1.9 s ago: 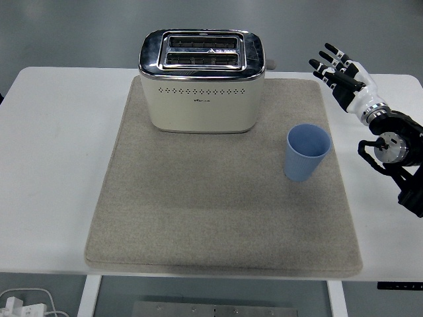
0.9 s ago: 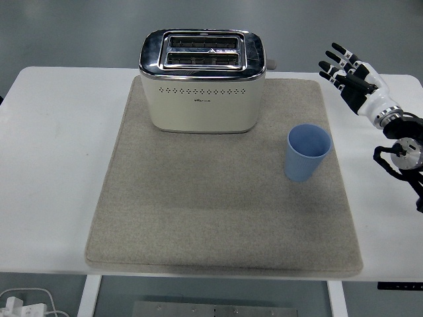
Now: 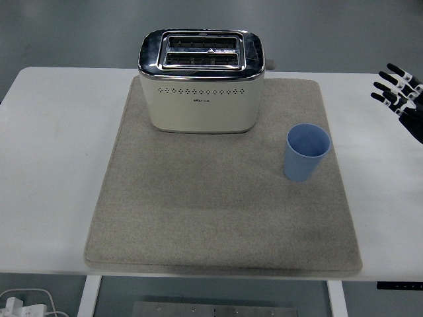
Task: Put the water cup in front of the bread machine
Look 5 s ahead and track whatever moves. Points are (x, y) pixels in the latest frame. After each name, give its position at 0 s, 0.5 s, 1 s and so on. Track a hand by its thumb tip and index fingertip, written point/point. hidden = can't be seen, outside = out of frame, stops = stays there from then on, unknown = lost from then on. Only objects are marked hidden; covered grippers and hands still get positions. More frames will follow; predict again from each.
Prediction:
blue plastic cup: (307, 151) (307, 151) (307, 151) (307, 151) (307, 151) (307, 151) (306, 152) (304, 152) (302, 152) (292, 155) (287, 151)
black and white robot hand: (404, 110)/(388, 65) (387, 139)/(380, 100) (369, 161)/(369, 124) (348, 167)/(352, 128) (326, 165)/(332, 125) (310, 167)/(316, 126) (297, 168)/(304, 127) (290, 168)/(296, 126) (288, 165)/(292, 124) (279, 165)/(281, 127) (273, 159)/(274, 122)

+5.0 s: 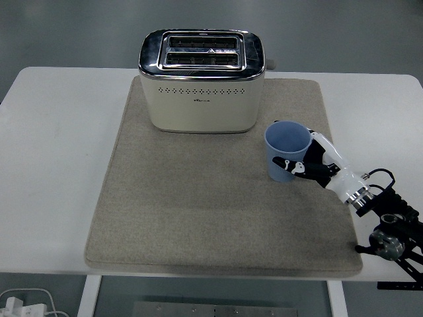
blue plastic cup: (287, 151) (266, 144) (240, 138) (205, 132) (192, 129) (195, 129) (201, 138) (203, 141) (203, 141) (203, 143) (197, 142)
black and white robot hand: (273, 159)/(274, 122) (252, 154)/(254, 115) (226, 149)/(227, 109) (190, 144)/(191, 102) (176, 142)/(176, 101) (179, 142)/(180, 103) (184, 149)/(186, 111) (186, 152)/(188, 114) (187, 151)/(191, 112) stops

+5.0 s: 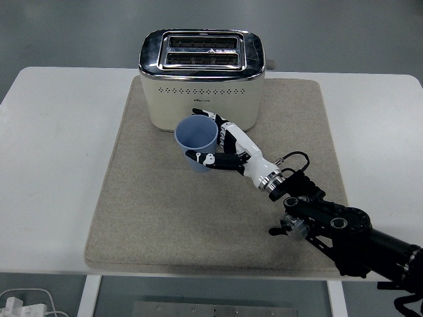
blue plastic cup: (197, 142) (196, 144) (196, 145) (202, 143) (208, 143) (211, 143) (215, 142) (218, 141) (221, 141) stops
black and white robot hand: (186, 153)/(193, 110) (184, 155)/(191, 112) (184, 155)/(190, 112) (191, 153)/(198, 111) (196, 151)/(204, 110) (205, 154)/(213, 112) (217, 153)/(225, 113) (226, 153)/(234, 113) (244, 146)/(252, 108) (271, 139)/(280, 103) (296, 133)/(306, 98)

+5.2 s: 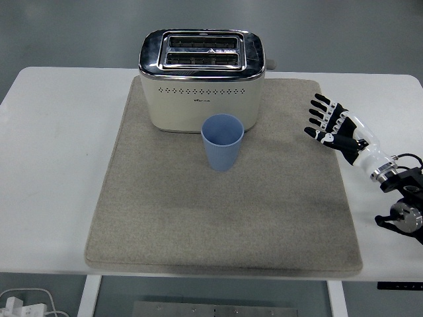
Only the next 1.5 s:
black and white robot hand: (305, 129)/(315, 95) (333, 111)/(330, 67) (316, 79)/(314, 46) (319, 63)/(318, 30)

